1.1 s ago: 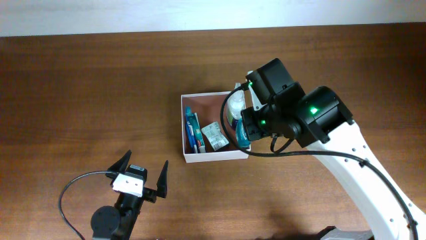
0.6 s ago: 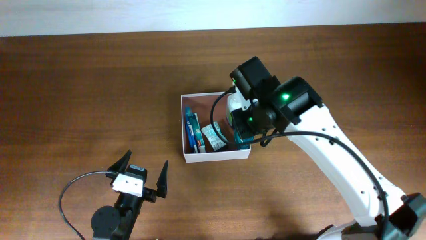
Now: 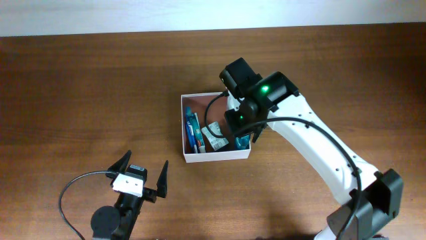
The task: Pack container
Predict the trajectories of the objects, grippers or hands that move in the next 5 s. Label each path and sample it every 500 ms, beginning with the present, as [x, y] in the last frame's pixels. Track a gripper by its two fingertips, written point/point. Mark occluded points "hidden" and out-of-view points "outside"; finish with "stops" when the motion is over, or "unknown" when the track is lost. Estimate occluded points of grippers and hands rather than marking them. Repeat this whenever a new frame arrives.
robot's right gripper: [238, 128]/[244, 126] [235, 131]/[241, 128] [232, 130]/[242, 126] [228, 134]/[249, 125] [246, 122]/[274, 111] [308, 176]/[349, 154] outside/[412, 225] outside outside outside outside

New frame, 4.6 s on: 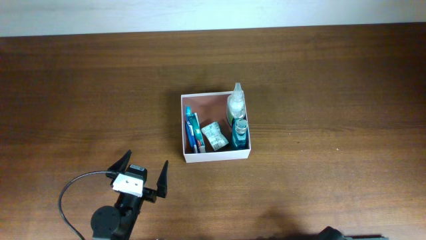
robot's right gripper: outside outside outside/[336, 218] [262, 216]/[284, 174] [253, 184]/[280, 157] [247, 179]/[272, 155] [251, 174]/[278, 154] [251, 173]/[279, 153] [283, 151]/[316, 144] [287, 149]/[320, 144] [287, 149]/[320, 144]

